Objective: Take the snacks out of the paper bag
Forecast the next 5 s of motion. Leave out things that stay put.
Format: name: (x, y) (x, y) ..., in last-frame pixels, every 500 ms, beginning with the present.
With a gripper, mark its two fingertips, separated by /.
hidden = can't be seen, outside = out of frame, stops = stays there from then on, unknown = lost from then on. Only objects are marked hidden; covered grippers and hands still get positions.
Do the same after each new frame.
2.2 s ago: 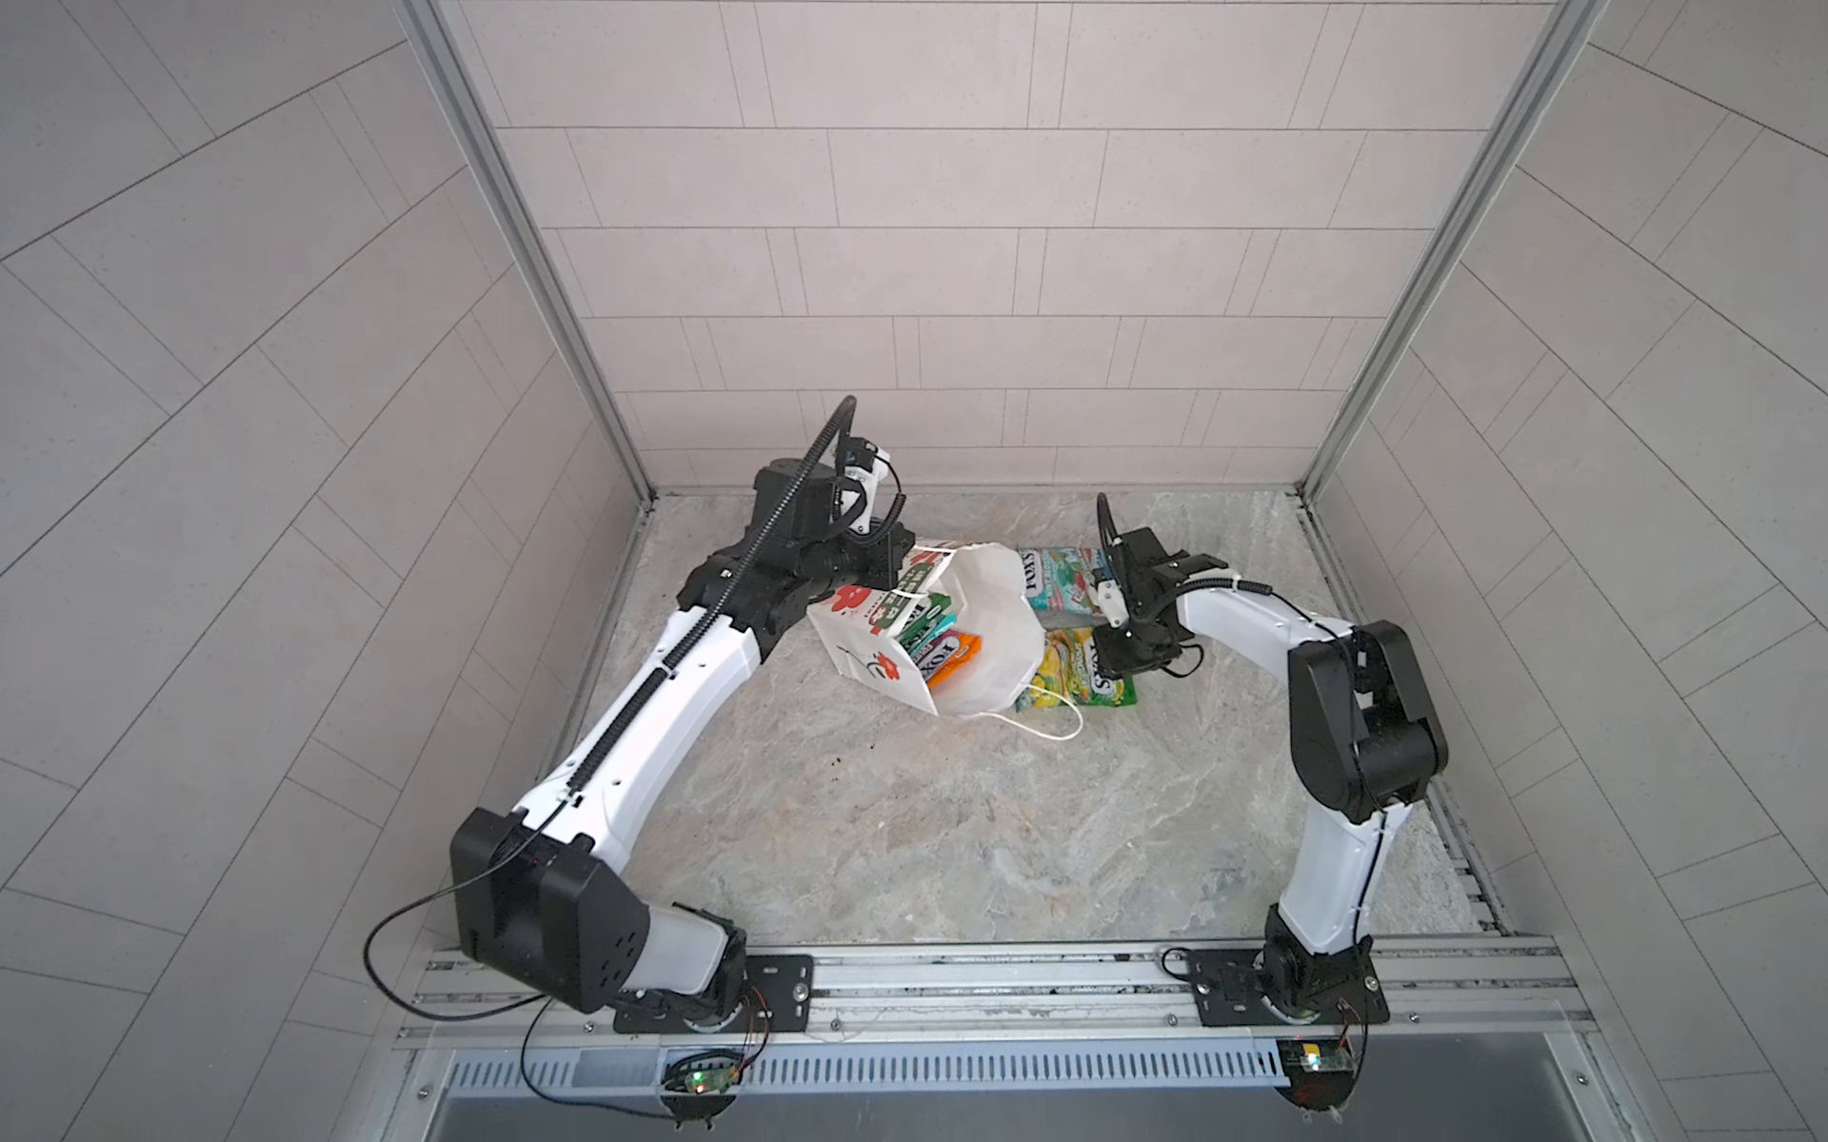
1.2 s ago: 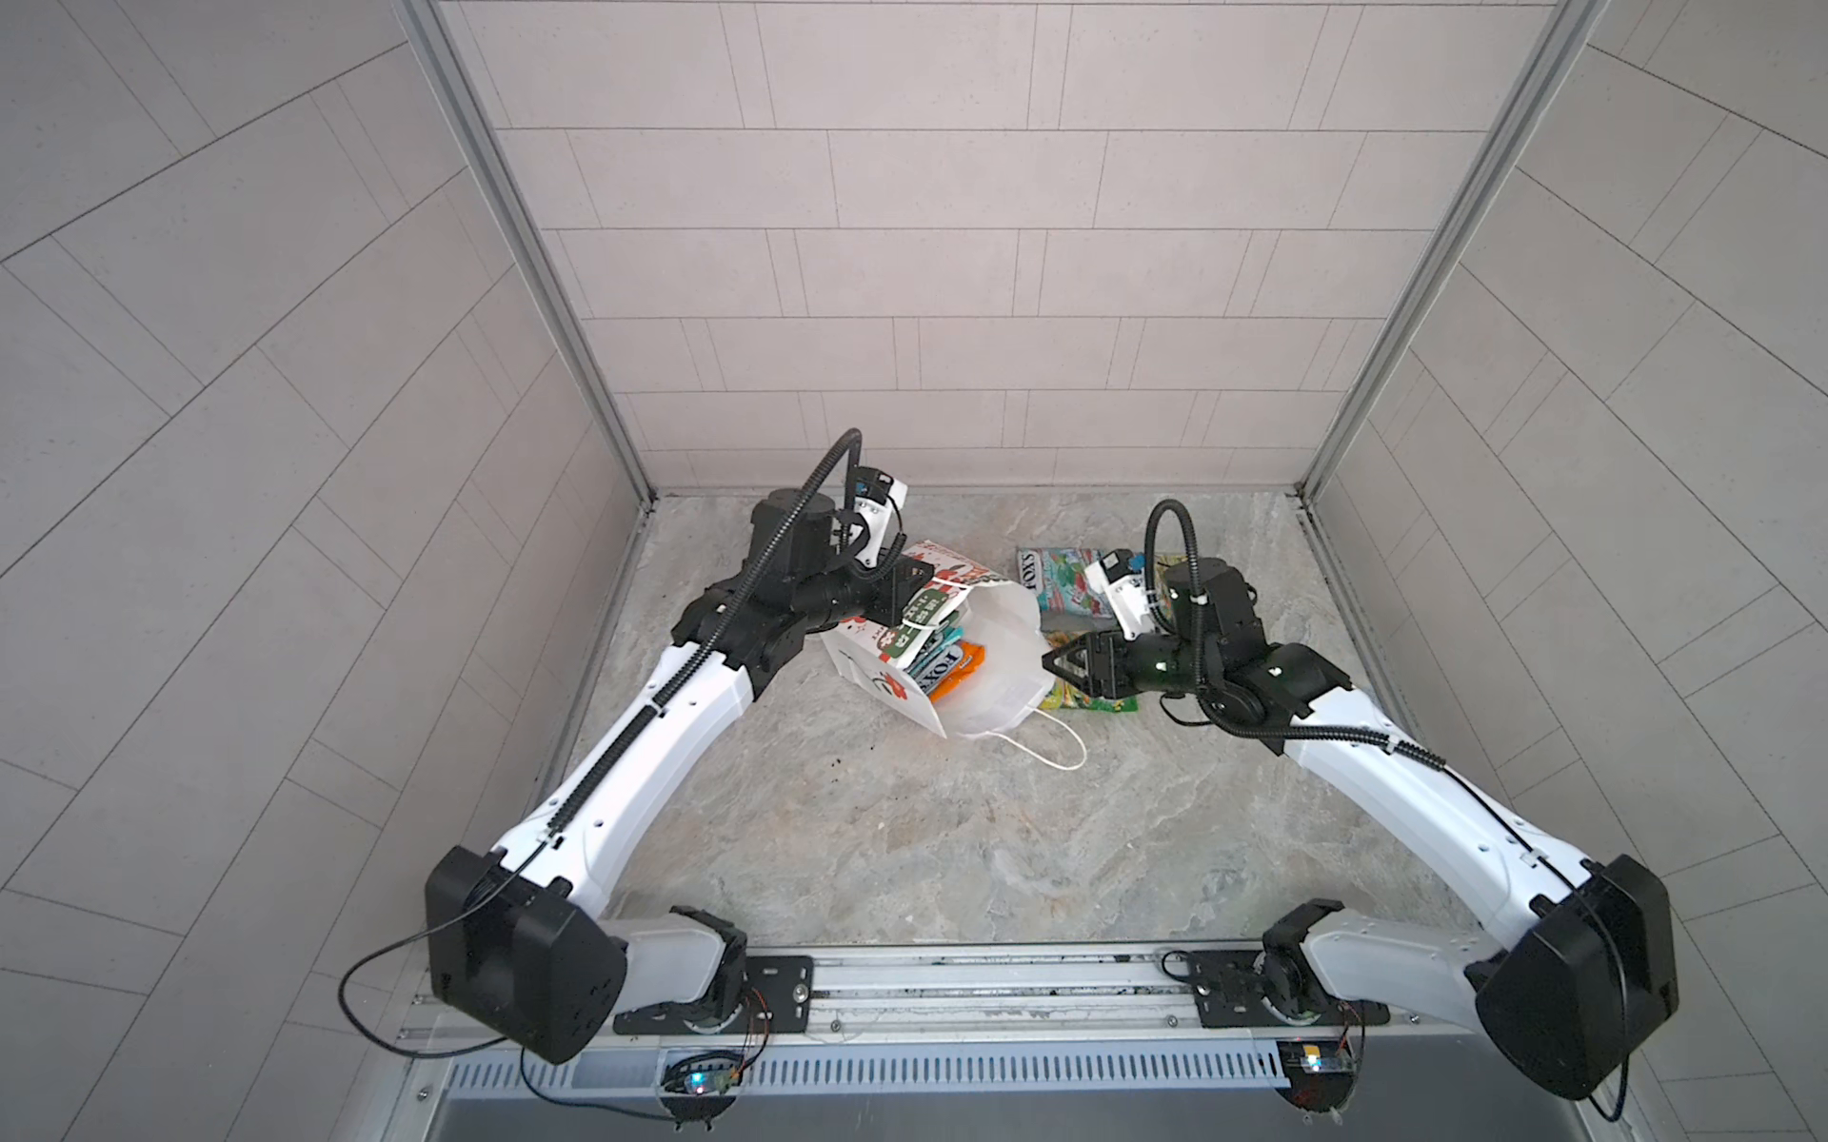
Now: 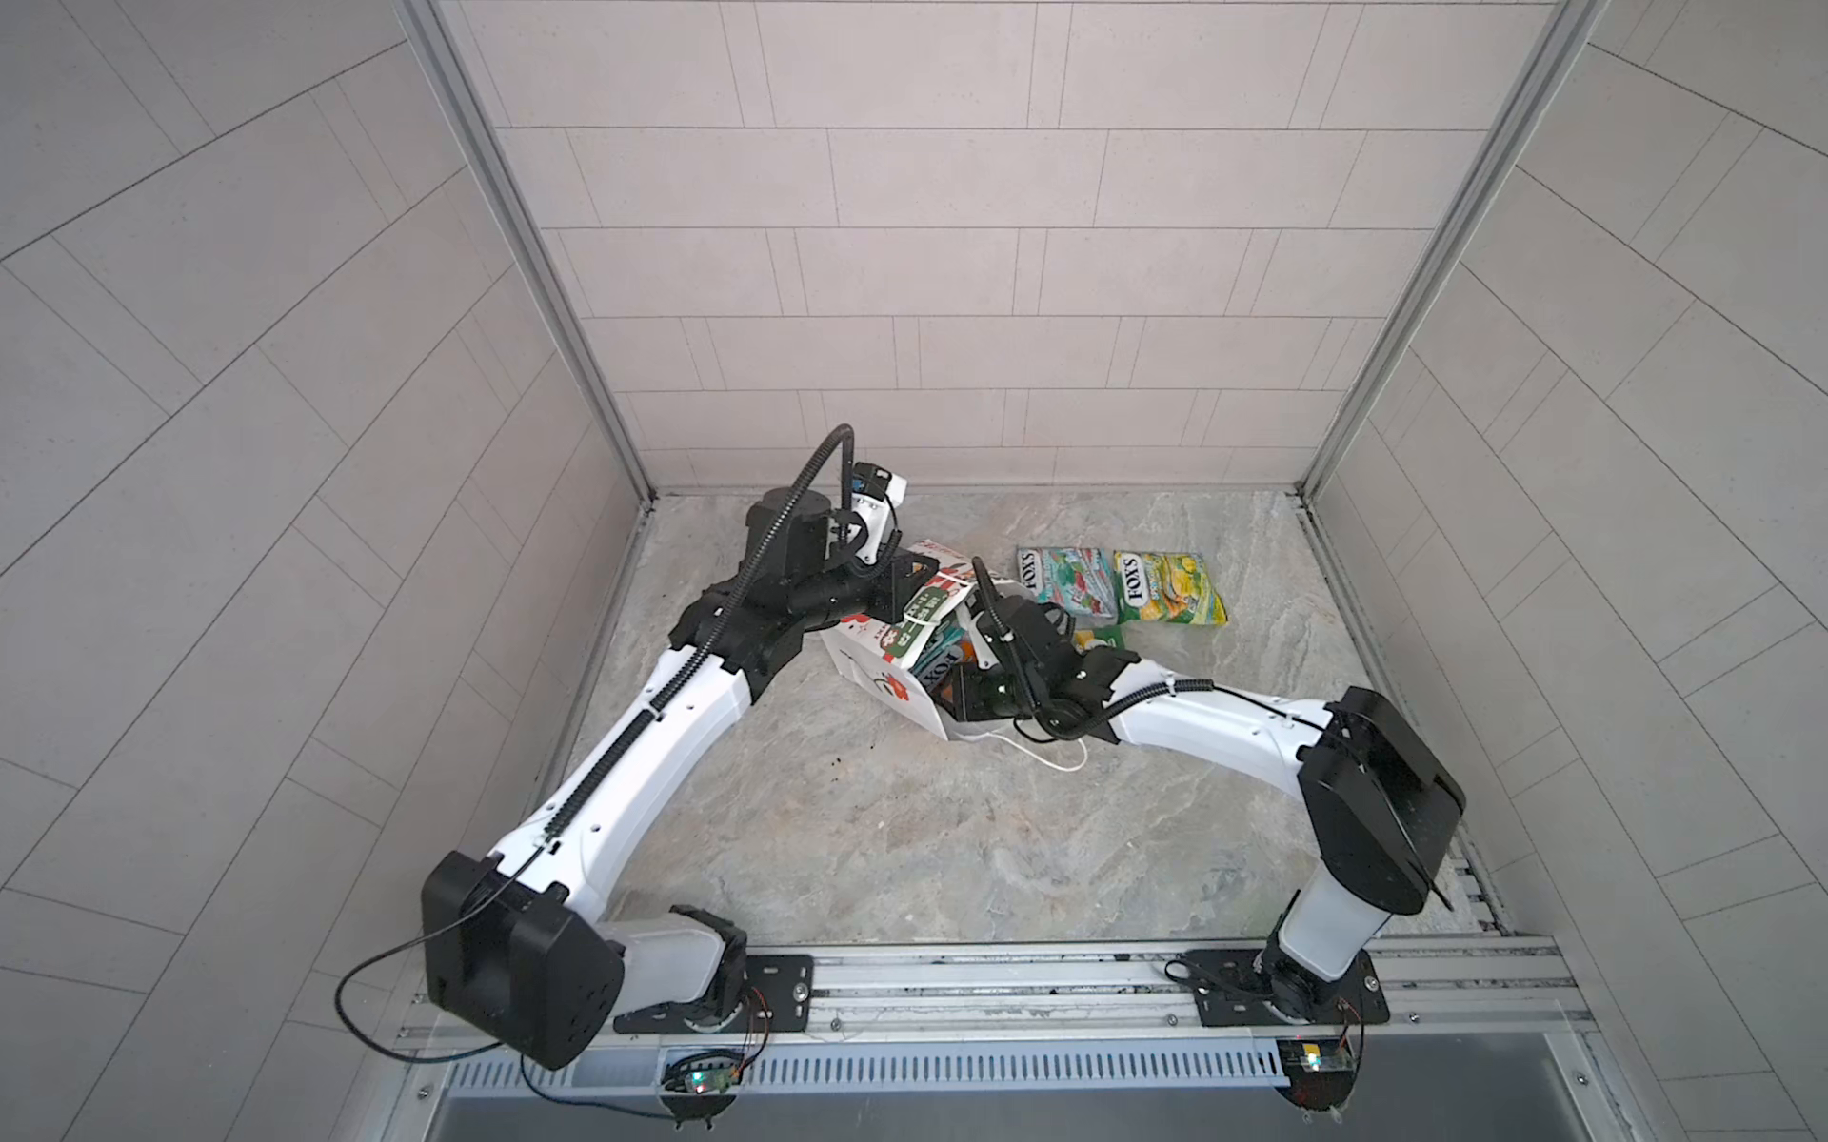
teal candy packet: (931, 648) (931, 648) hidden hidden hidden (931, 652) (950, 657) (975, 654) (1003, 643) (1077, 618) (1176, 611)
right gripper: (945, 711)/(931, 688) (932, 684)/(926, 659) (921, 668)/(921, 641) (910, 650)/(915, 632) (921, 652)/(925, 641) (944, 665)/(945, 653) (961, 661)/(961, 650) (976, 649)/(974, 637) (997, 638)/(995, 627) (1074, 615)/(1072, 604) (1178, 606)/(1178, 595)

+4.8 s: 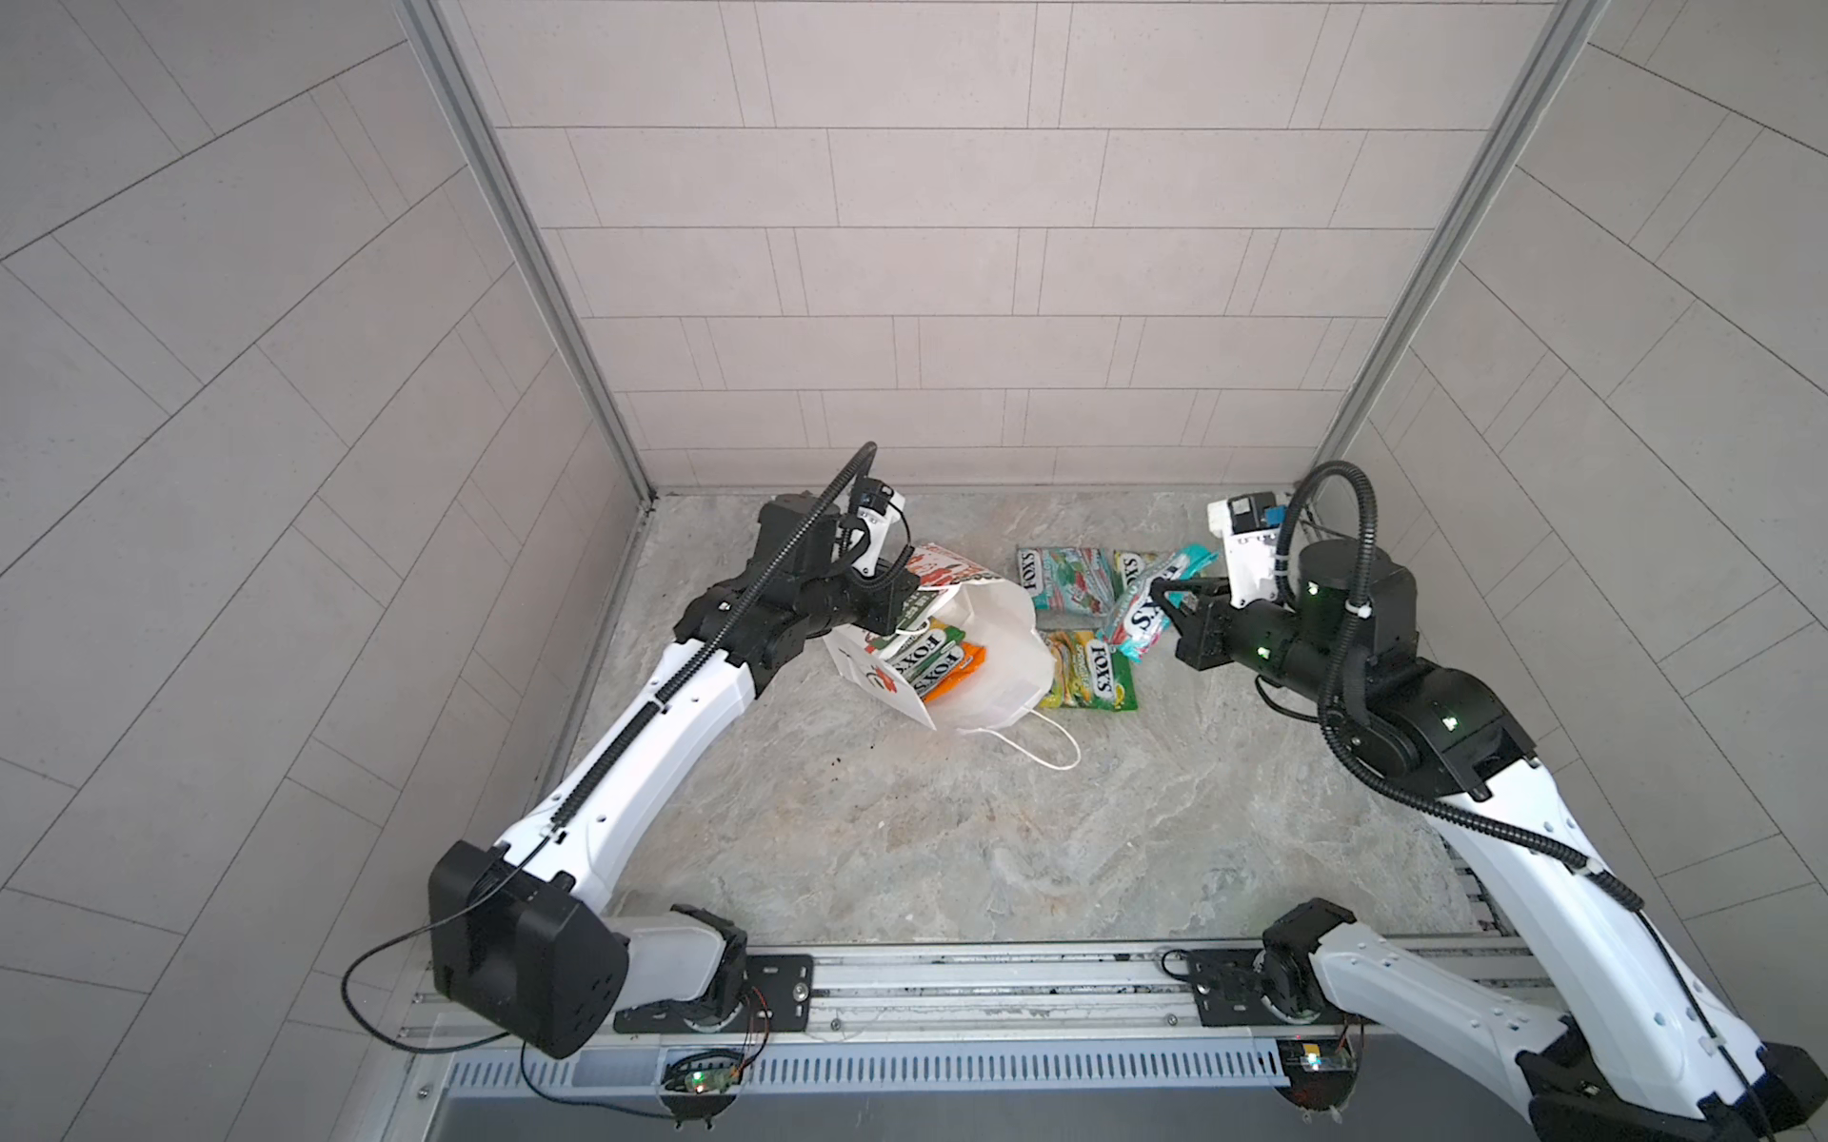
teal candy packet: (1154, 600) (1209, 628) (1192, 654) (1163, 660) (1172, 665) (1185, 668) stops
right gripper: (1154, 597)/(1154, 585) (1213, 620)/(1213, 609) (1200, 643)/(1200, 631) (1173, 646)/(1172, 634) (1195, 651)/(1192, 639) (1213, 649)/(1198, 625) (1214, 637)/(1208, 605) (1128, 671)/(1111, 651) (1045, 708)/(1023, 685) (981, 742)/(960, 719) (947, 731)/(934, 706)

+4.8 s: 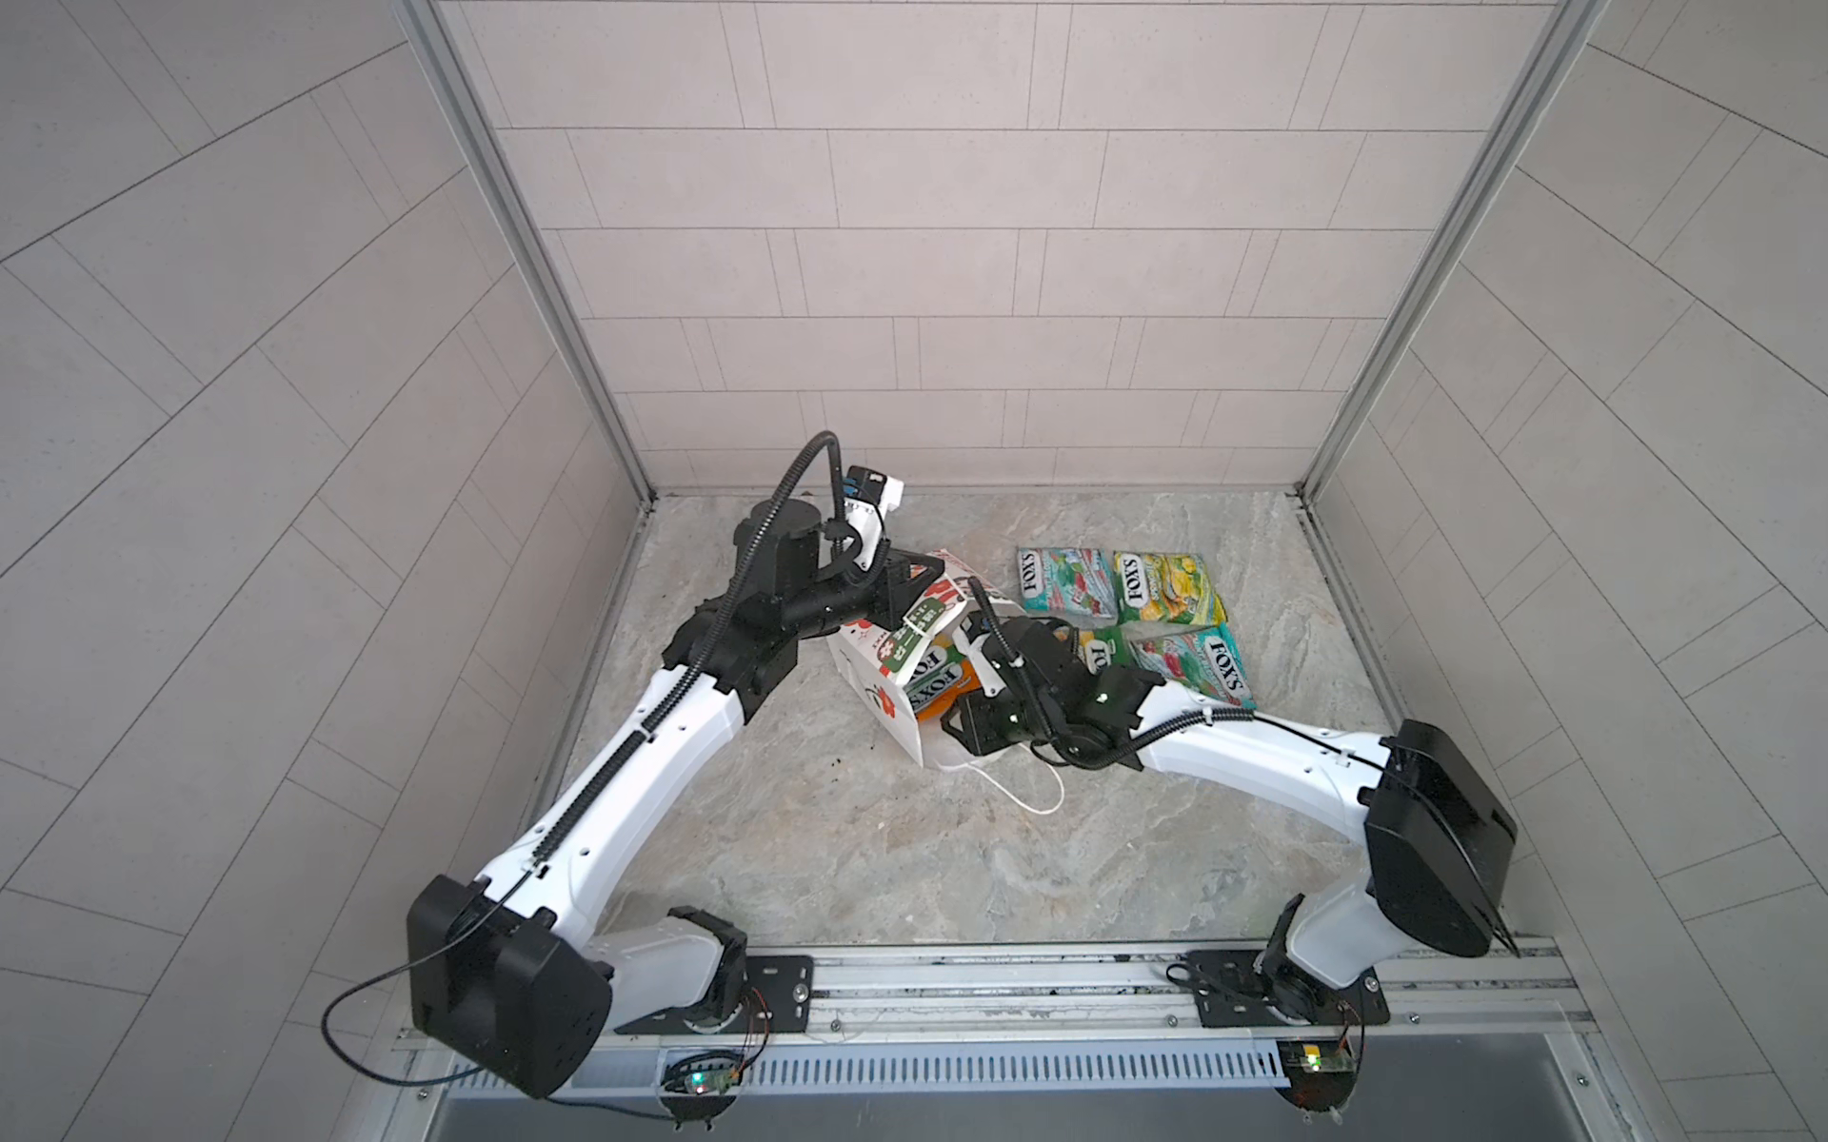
yellow-green candy packet: (925, 665) (923, 662) (923, 662) hidden hidden hidden hidden (945, 663) (971, 677) (1026, 662) (1124, 685)
right gripper: (957, 742)/(940, 719) (931, 714)/(925, 685) (919, 697)/(918, 669) (908, 679)/(913, 654) (897, 660)/(905, 642) (908, 651)/(911, 640) (927, 659)/(930, 648) (947, 663)/(948, 652) (971, 672)/(971, 661) (1033, 664)/(1031, 652) (1132, 690)/(1129, 678)

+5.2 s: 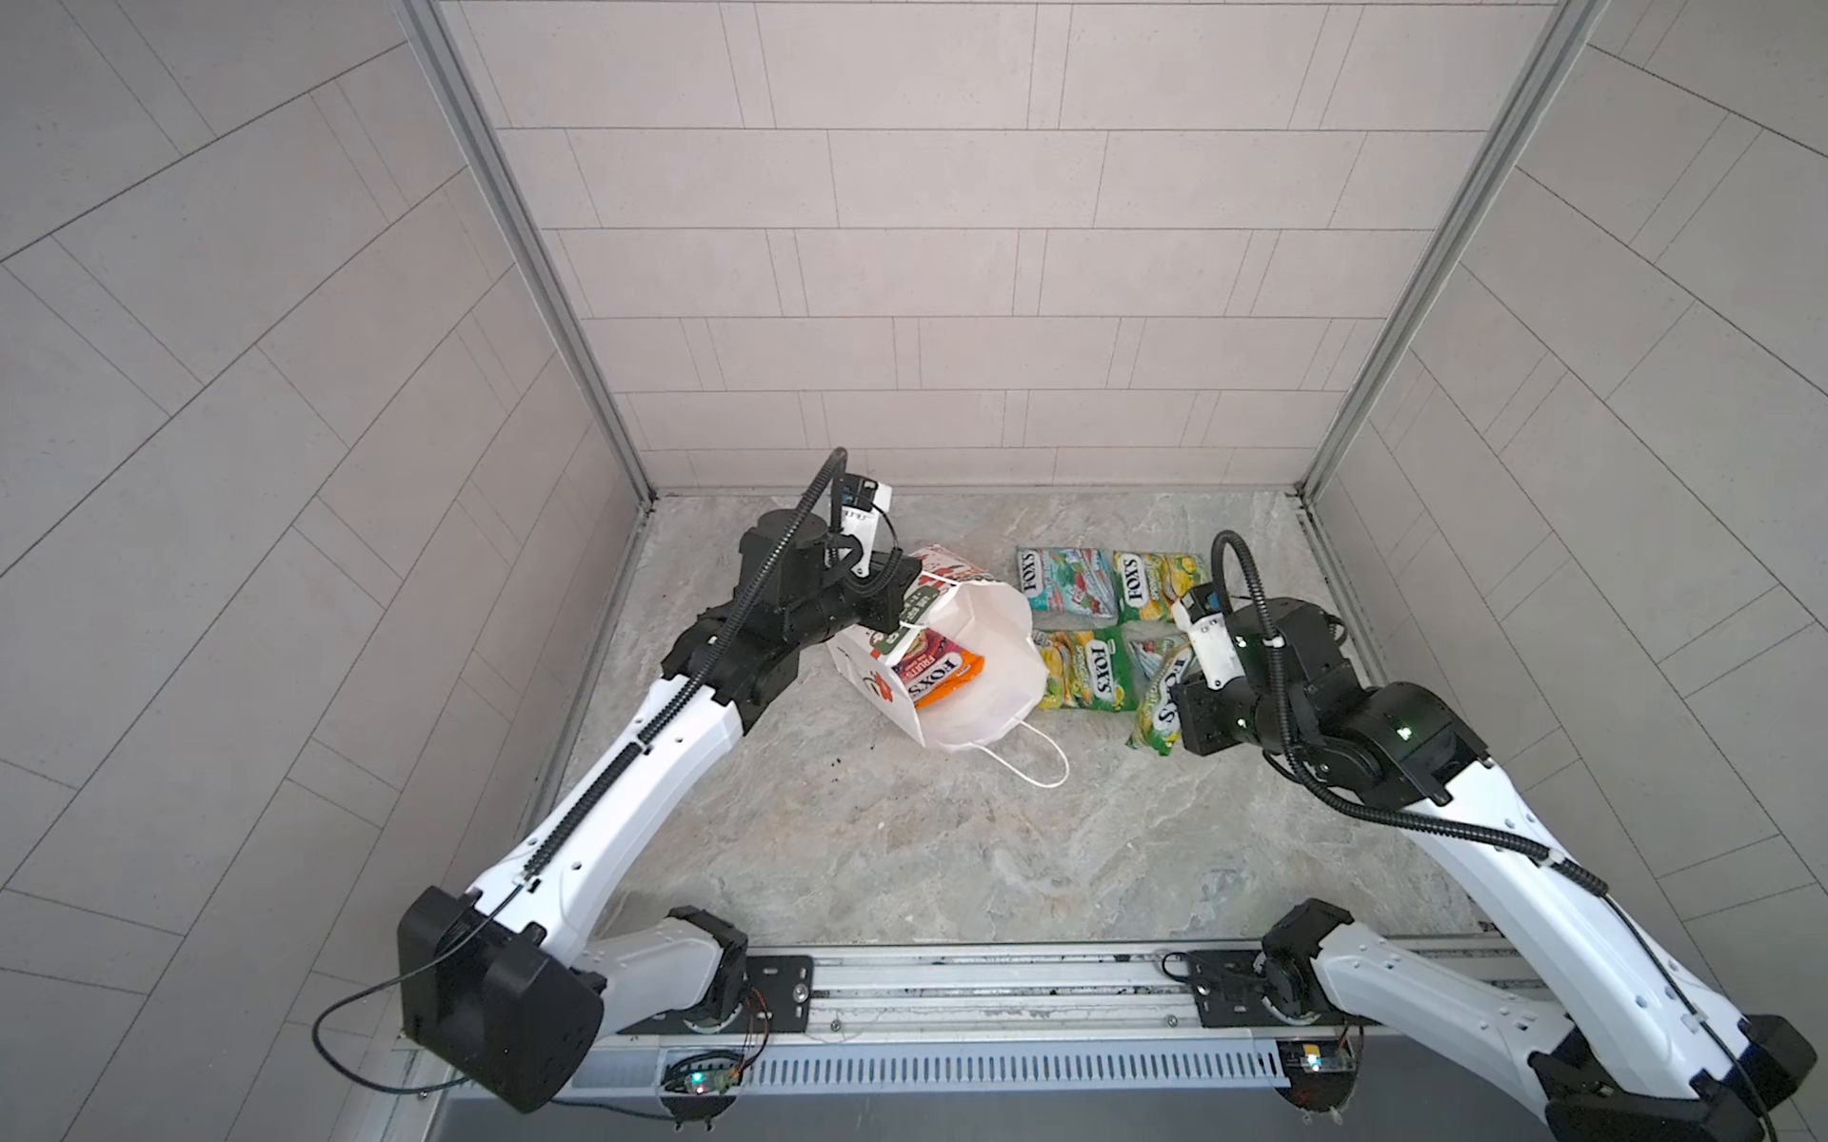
yellow-green candy packet: (1165, 697) (1097, 759) (1057, 765) (1065, 765) (1073, 766) stops
right gripper: (1174, 702)/(1171, 691) (1111, 759)/(1108, 748) (1071, 759)/(1068, 748) (1089, 764)/(1083, 746) (1108, 769)/(1097, 743) (1117, 761)/(1099, 727) (1071, 753)/(1053, 726) (1000, 755)/(981, 734) (962, 731)/(949, 708) (940, 717)/(937, 688) (928, 699)/(925, 671)

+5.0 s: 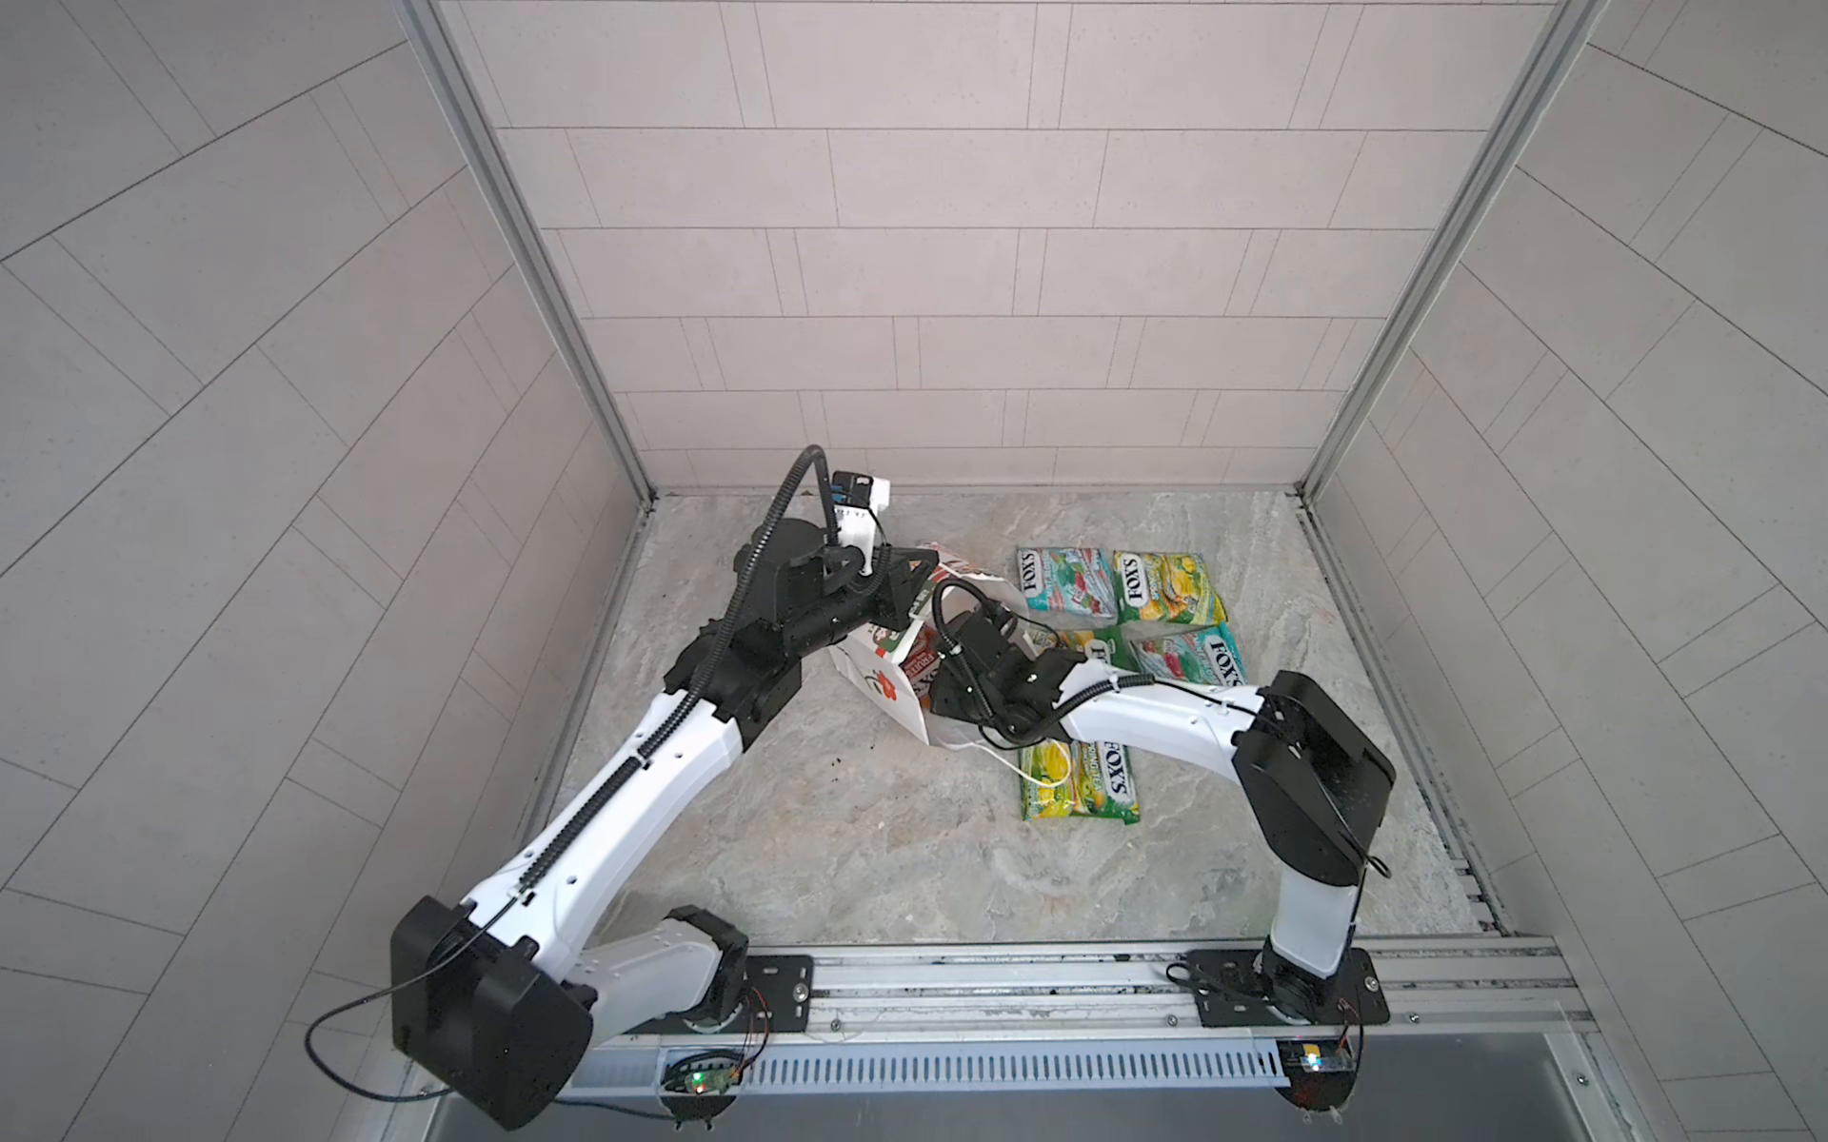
orange candy packet: (925, 665) (923, 660) hidden hidden (920, 655) (929, 657) (950, 649) (1020, 645) (1120, 645) (1172, 679) (1181, 724)
right gripper: (928, 699)/(925, 671) (914, 677)/(917, 648) (900, 654)/(905, 640) (902, 661)/(907, 648) (907, 667)/(913, 655) (921, 662)/(925, 651) (944, 647)/(945, 635) (1014, 641)/(1014, 630) (1114, 644)/(1114, 633) (1172, 678)/(1171, 667) (1185, 716)/(1182, 704)

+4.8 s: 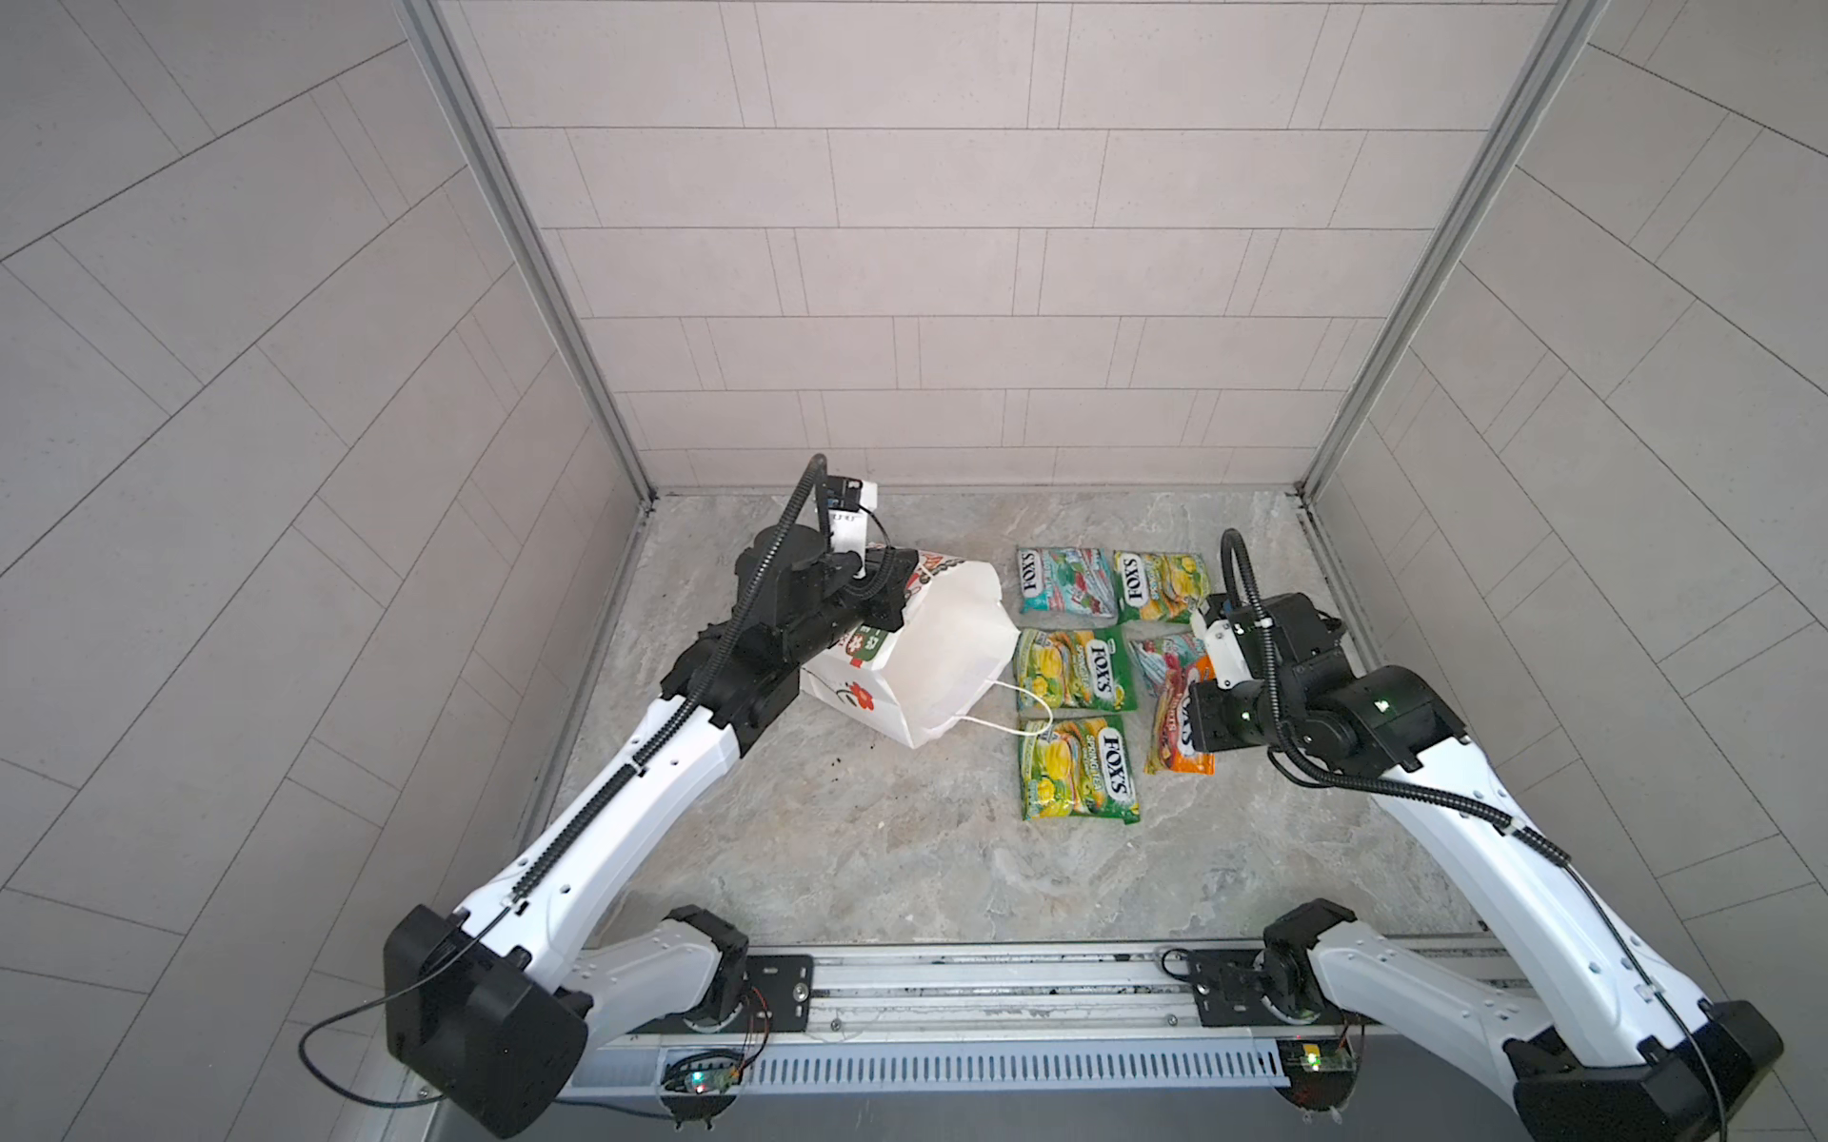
white floral paper bag: (908, 648) (908, 648) (908, 648) (908, 648) (909, 648) (916, 650) (942, 661) (976, 662) (971, 645) (955, 626) (947, 624)
orange candy packet: (1185, 714) (1175, 739) (1172, 758) (1189, 769) (1218, 783) stops
left gripper: (917, 557)/(911, 565) (917, 557)/(911, 565) (917, 557)/(911, 565) (917, 557)/(911, 565) (918, 557)/(912, 565) (927, 555)/(921, 564) (961, 549)/(955, 560) (998, 544)/(992, 555) (987, 531)/(983, 542) (964, 518)/(962, 529) (959, 514)/(956, 525)
right gripper: (1191, 711)/(1188, 699) (1175, 723)/(1172, 712) (1169, 733)/(1165, 721) (1185, 740)/(1176, 725) (1212, 753)/(1194, 723) (1211, 756)/(1197, 719) (1196, 754)/(1182, 717) (1192, 754)/(1177, 717) (1187, 749)/(1170, 715) (1174, 738)/(1155, 710) (1131, 696)/(1112, 673)

